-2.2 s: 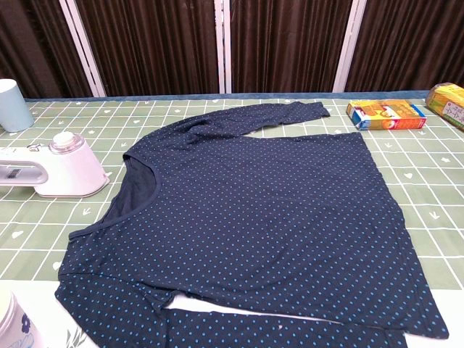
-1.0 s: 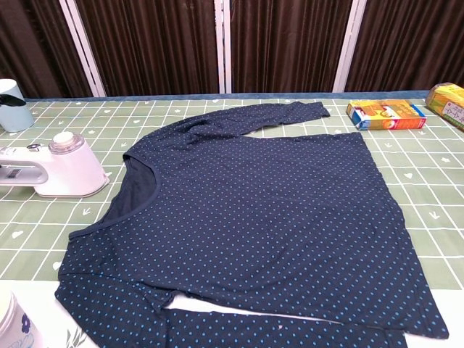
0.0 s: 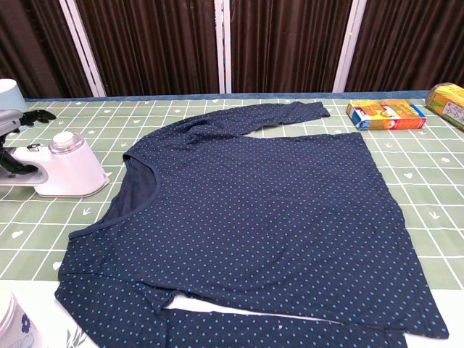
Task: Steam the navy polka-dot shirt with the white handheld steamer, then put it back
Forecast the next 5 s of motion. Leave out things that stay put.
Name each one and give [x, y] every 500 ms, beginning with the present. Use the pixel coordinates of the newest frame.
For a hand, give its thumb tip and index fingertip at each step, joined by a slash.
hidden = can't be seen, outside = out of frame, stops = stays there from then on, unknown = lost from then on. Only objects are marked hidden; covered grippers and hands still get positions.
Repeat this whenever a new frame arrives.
white handheld steamer: [57, 168] [58, 164] [75, 150] [123, 146] [176, 172] [192, 196] [204, 213] [220, 228] [215, 225] [186, 206] [187, 210]
five-fingered robot hand: [38, 169]/[56, 117] [38, 165]/[44, 141] [54, 149]/[61, 125] [101, 143]/[110, 118] [157, 166]/[167, 142] [174, 188]/[185, 165] [185, 205]/[196, 182] [199, 218]/[211, 194] [194, 215]/[206, 192] [166, 198]/[178, 175] [166, 203]/[178, 179]

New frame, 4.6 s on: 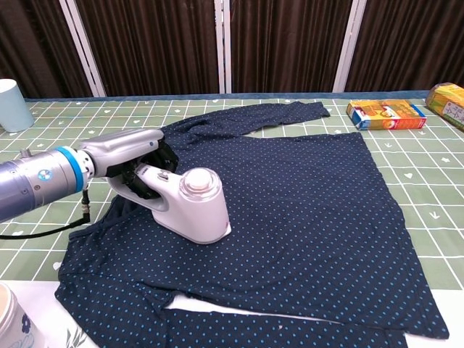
white handheld steamer: [181, 203] [188, 212] [212, 226] [224, 234] [201, 219] [184, 210] [188, 212] [218, 228] [225, 233] [203, 222] [172, 207]
five-fingered robot hand: [160, 196]/[173, 173] [168, 205]/[180, 181] [191, 218]/[203, 193] [202, 224]/[214, 200] [181, 211]/[192, 187] [165, 203]/[177, 179] [168, 205]/[180, 181] [196, 219]/[209, 195] [203, 223]/[216, 198] [183, 214]/[195, 190] [153, 201]/[165, 177]

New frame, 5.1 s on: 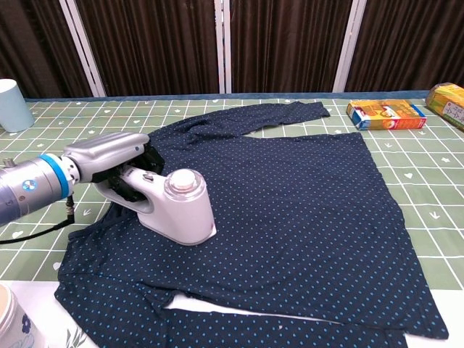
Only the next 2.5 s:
white handheld steamer: [165, 204] [128, 170] [84, 151] [56, 165] stops
five-fingered robot hand: [146, 198]/[159, 174] [110, 168]/[118, 142] [66, 153]/[71, 127] [38, 166]/[46, 133] [35, 172]/[58, 106] outside

